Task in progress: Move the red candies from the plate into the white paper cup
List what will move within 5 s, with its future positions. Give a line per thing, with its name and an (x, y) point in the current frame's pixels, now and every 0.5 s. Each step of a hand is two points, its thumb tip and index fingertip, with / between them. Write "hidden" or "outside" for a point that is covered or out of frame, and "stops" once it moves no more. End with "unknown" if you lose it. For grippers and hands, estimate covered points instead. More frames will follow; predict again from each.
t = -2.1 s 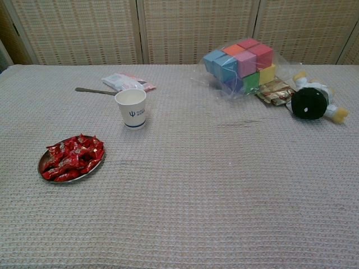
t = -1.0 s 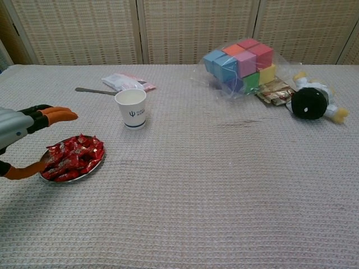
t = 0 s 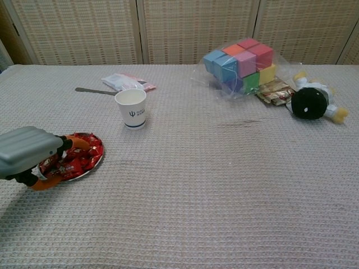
red wrapped candy: (77, 154) (73, 160) (68, 164) (67, 157) (69, 147) (93, 108) (121, 84) hidden hidden hidden hidden
red wrapped candy: (70, 169) (70, 184) stops
robot hand with orange fingertips: (62, 177)/(90, 149) (64, 177)/(86, 157) (64, 172)/(78, 162) (65, 163)/(73, 155) (68, 152)/(74, 144) (93, 114)/(98, 106) (122, 90)/(126, 83) (131, 90)/(138, 81) (130, 92)/(142, 79) (110, 106)/(128, 88) (47, 174)/(75, 145)

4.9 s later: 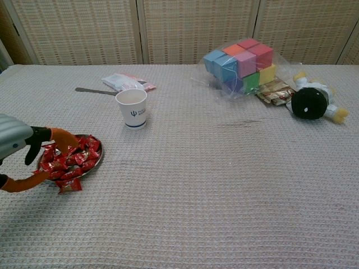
red wrapped candy: (54, 166) (54, 166) (54, 166) (56, 166) (53, 170) (55, 167) (68, 147) (101, 112) (133, 95) (137, 95) hidden
red wrapped candy: (48, 156) (48, 156) (48, 156) (48, 159) (40, 166) (30, 171) (22, 175) stops
robot hand with orange fingertips: (50, 174)/(78, 147) (25, 178)/(56, 132) (40, 177)/(67, 142) (46, 178)/(67, 156) (48, 178)/(58, 166) (50, 172)/(58, 163) (64, 152)/(71, 143) (99, 116)/(104, 108) (131, 99)/(135, 92) (133, 96)/(139, 88) (109, 117)/(126, 99)

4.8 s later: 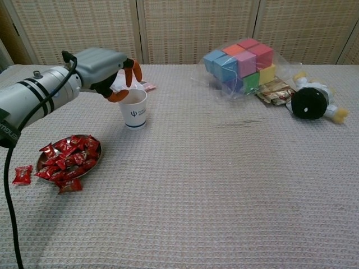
red wrapped candy: (66, 162) (66, 162) (66, 162) (65, 161) (62, 163) (58, 162) (55, 157) (61, 136) (91, 95) (126, 81) (131, 87)
robot hand with orange fingertips: (128, 92)/(140, 81) (80, 154)/(105, 126) (66, 173)/(93, 143) (64, 174)/(90, 145) (64, 174)/(85, 152) (65, 170)/(75, 159) (66, 164)/(67, 161) (73, 143)/(74, 141) (102, 104)/(102, 101) (136, 90)/(136, 87) (140, 96)/(140, 93)

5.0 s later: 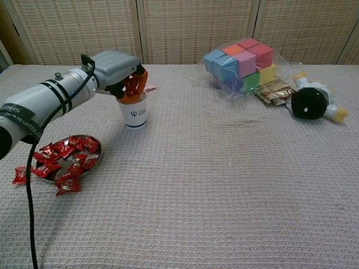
red wrapped candy: (22, 175) (22, 175) (22, 175) (22, 175) (22, 175) (22, 177) (20, 181) (19, 185) (17, 182) (39, 144) (103, 89)
robot hand with orange fingertips: (140, 96)/(140, 93) (140, 93)/(151, 82) (116, 110)/(137, 83) (37, 163)/(60, 128) (9, 187)/(31, 153) (19, 184)/(38, 160) (21, 188)/(37, 168) (19, 193)/(32, 177) (18, 187)/(23, 179) (41, 147)/(42, 143) (104, 92)/(105, 87)

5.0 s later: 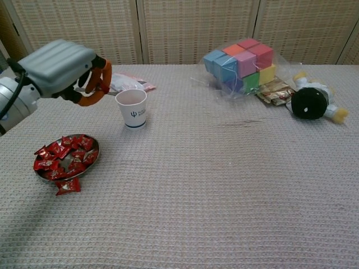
red wrapped candy: (103, 89) (133, 88) (132, 97) (132, 104) stops
red wrapped candy: (68, 186) (68, 186) (68, 186) (68, 186) (68, 186) (68, 186) (68, 186) (68, 186) (61, 188) (64, 147) (102, 100)
robot hand with orange fingertips: (104, 92)/(105, 87) (134, 91)/(136, 87) (130, 94)/(139, 81) (113, 107)/(130, 87) (55, 167)/(80, 140) (39, 200)/(68, 172) (61, 196)/(85, 176) (65, 195)/(82, 183) (65, 192)/(70, 187) (69, 150)/(72, 146) (106, 102)/(108, 99)

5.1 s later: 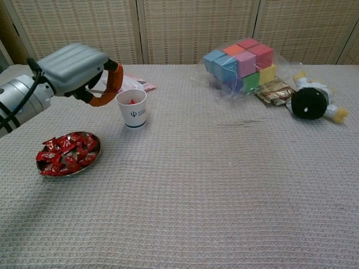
round metal plate: (69, 154) (69, 154) (69, 154) (69, 154) (69, 154) (71, 151) (74, 148) stops
red wrapped candy: (111, 90) (130, 94) (129, 101) stops
robot hand with orange fingertips: (115, 93)/(117, 90) (134, 96)/(135, 92) (123, 101)/(137, 81) (76, 143)/(100, 109) (53, 172)/(82, 136) (58, 172)/(84, 142) (61, 166)/(87, 138) (71, 160)/(96, 135) (78, 161)/(100, 140) (74, 159)/(86, 150) (71, 156)/(76, 154)

